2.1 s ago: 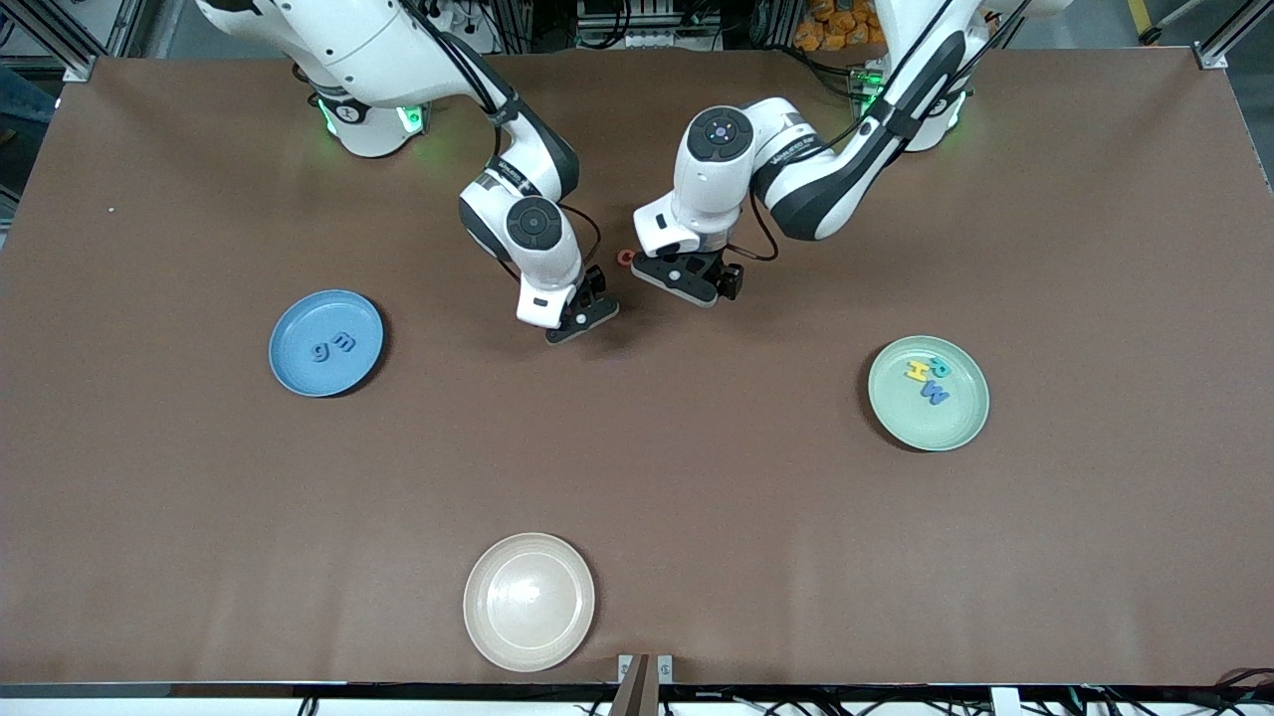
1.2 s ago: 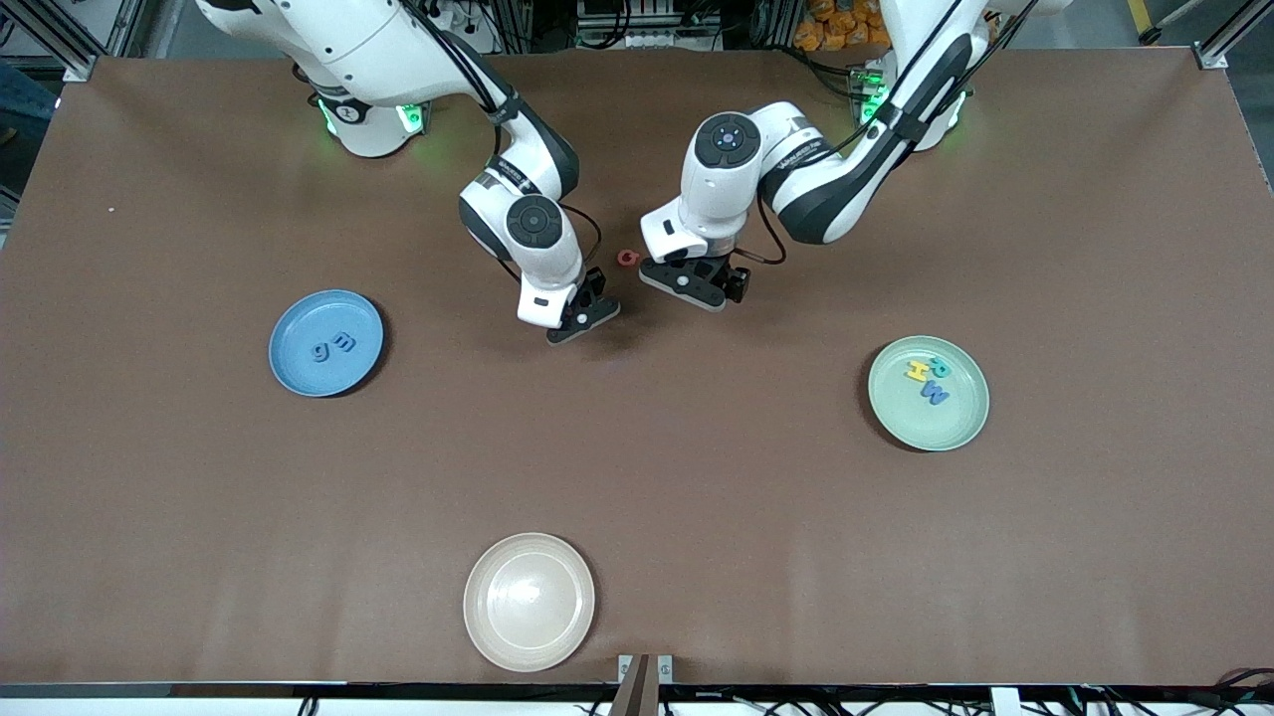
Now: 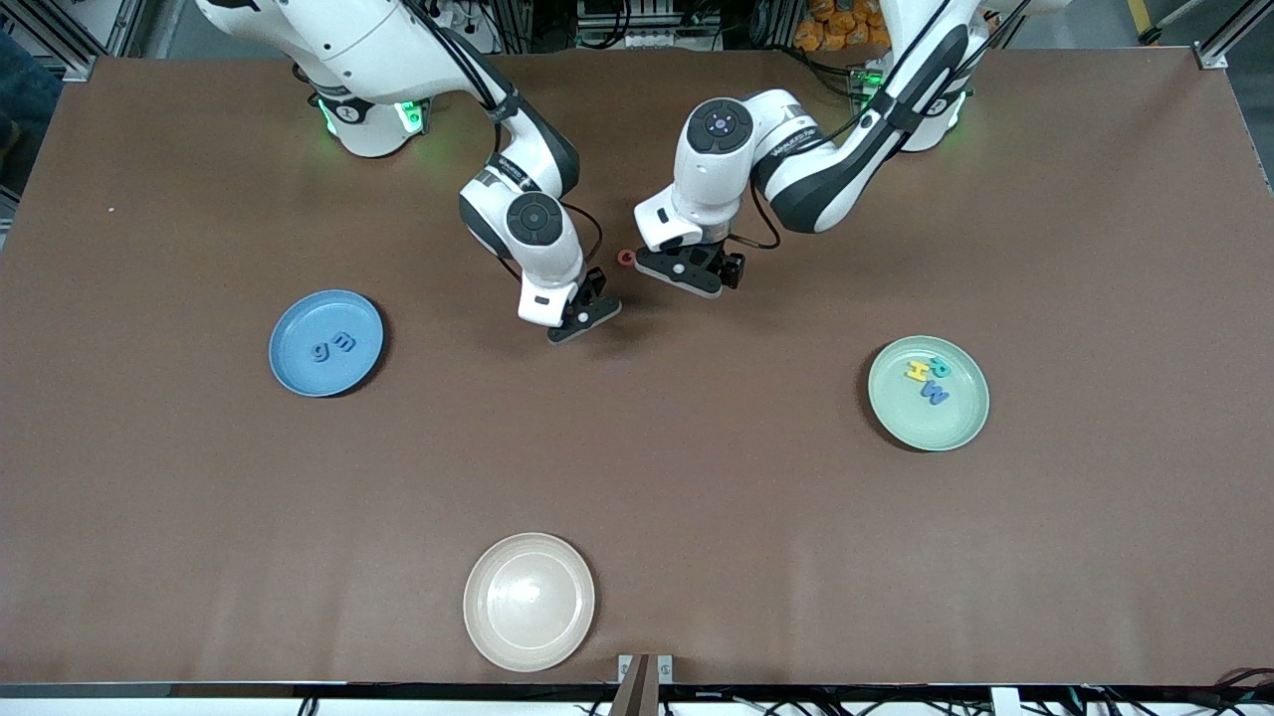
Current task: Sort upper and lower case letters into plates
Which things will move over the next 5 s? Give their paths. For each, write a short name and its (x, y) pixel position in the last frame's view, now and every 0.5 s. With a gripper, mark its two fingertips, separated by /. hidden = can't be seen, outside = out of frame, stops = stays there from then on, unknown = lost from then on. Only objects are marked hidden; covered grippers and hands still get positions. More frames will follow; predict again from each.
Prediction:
robot's left gripper: (665, 269)/(713, 289) (665, 270)/(713, 288) (664, 268)/(711, 287) (657, 259)/(702, 280) (637, 243)/(676, 267) (625, 241)/(659, 268) (618, 238)/(645, 269) (618, 239)/(640, 269) stops
robot's right gripper: (567, 319)/(584, 310) (561, 326)/(578, 317) (544, 329)/(563, 320) (461, 349)/(480, 339) (309, 362)/(327, 352) (307, 356)/(329, 347) (310, 361)/(356, 350) (350, 370)/(402, 366) (410, 369)/(459, 372) (480, 362)/(529, 365) (514, 359)/(564, 355)

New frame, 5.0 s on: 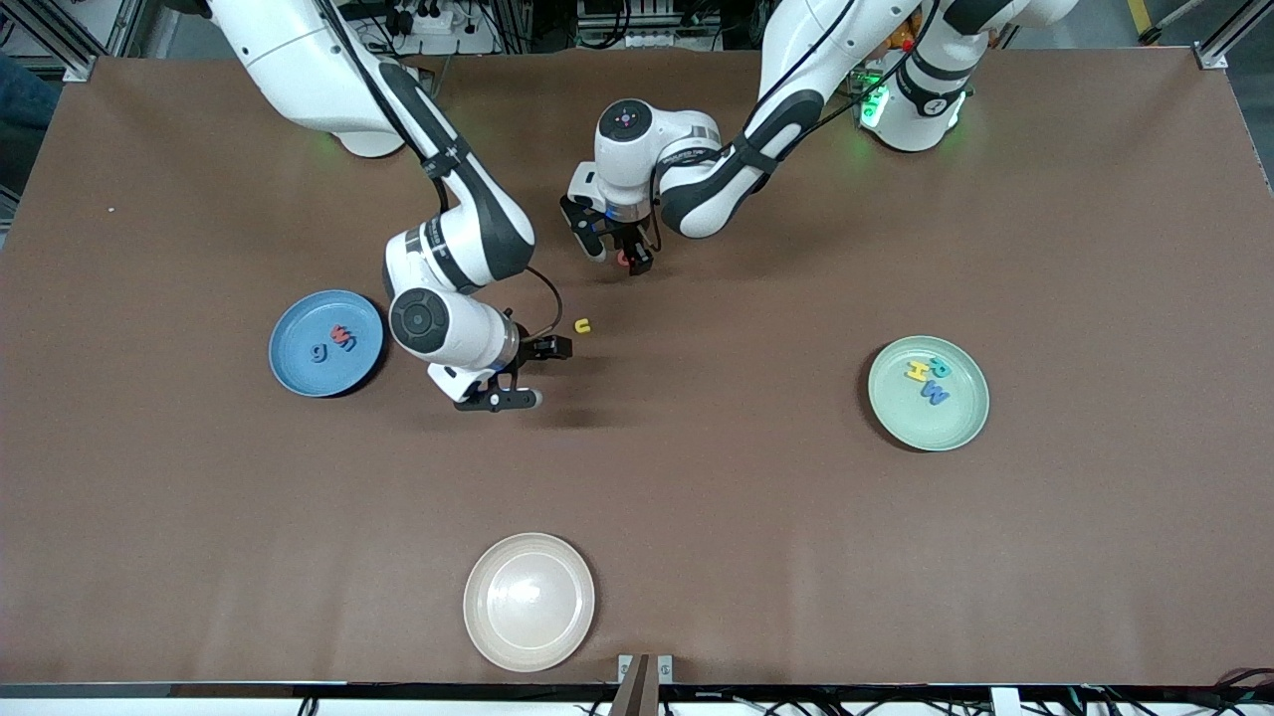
red ring-shaped letter: (625, 257) (625, 257) (625, 257) hidden hidden hidden (926, 412) stops
robot's left gripper: (619, 247)/(634, 271) (618, 249)/(631, 270) (624, 264)/(634, 277) (704, 322)/(724, 331) (826, 370)/(848, 371) (885, 390)/(907, 388) (929, 400)/(955, 398) (952, 417)/(1016, 413) (992, 366)/(1066, 357) (1044, 316)/(1124, 302) (1122, 297)/(1206, 281)
robot's right gripper: (513, 359)/(563, 355) (515, 360)/(565, 355) (509, 365)/(559, 361) (508, 366)/(558, 361) (549, 348)/(599, 338) (552, 342)/(600, 329) (562, 335)/(609, 323) (567, 334)/(614, 323) (571, 329)/(617, 318) stops

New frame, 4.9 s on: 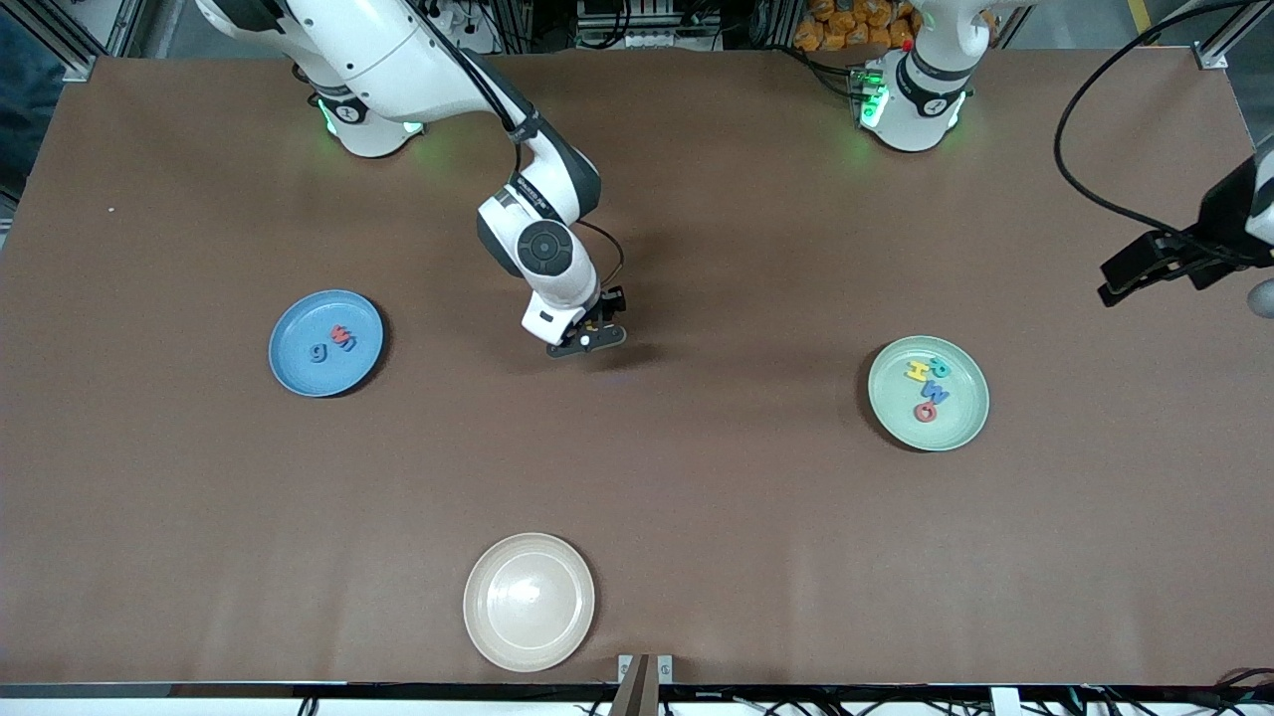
small yellow lowercase letter: (583, 326) (583, 326) (585, 326) (587, 330) (589, 332) hidden hidden hidden hidden (332, 348) (332, 348)
robot's left gripper: (1104, 301)/(1187, 283) (1142, 286)/(1229, 272) (1118, 279)/(1207, 269) (1110, 278)/(1199, 268) (1111, 275)/(1200, 266) (1110, 274)/(1199, 264) (1139, 274)/(1227, 262) (1156, 271)/(1242, 256) (1159, 270)/(1244, 254) (1141, 267)/(1227, 255) (1120, 261)/(1207, 252)
robot's right gripper: (576, 326)/(608, 318) (579, 327)/(606, 319) (580, 328)/(601, 322) (580, 331)/(597, 327) (581, 329)/(596, 326) (553, 329)/(569, 327) (429, 334)/(446, 333) (306, 341)/(322, 341) (302, 340)/(329, 340) (238, 345)/(294, 346) (125, 332)/(196, 333)

